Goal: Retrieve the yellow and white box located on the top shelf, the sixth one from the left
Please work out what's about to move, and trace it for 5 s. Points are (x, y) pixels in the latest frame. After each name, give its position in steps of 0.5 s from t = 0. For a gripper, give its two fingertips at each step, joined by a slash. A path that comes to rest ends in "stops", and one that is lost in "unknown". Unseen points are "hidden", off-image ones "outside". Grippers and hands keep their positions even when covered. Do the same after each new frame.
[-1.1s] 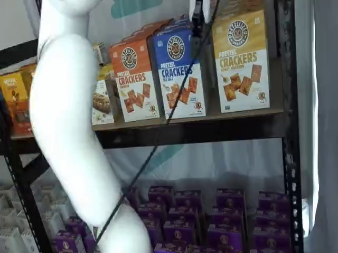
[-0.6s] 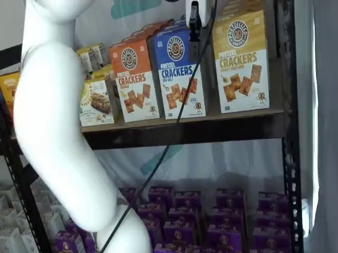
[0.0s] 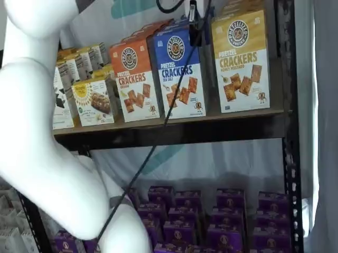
gripper: (197, 44)/(202, 16) (212, 36)/(214, 5) (219, 33)/(221, 6) (223, 32)/(225, 8) (229, 33)/(230, 11) (234, 39)/(235, 19) (234, 39)/(235, 23) (232, 42)/(233, 26) (233, 42)/(233, 29) (233, 41)/(234, 30) (230, 38)/(230, 27)

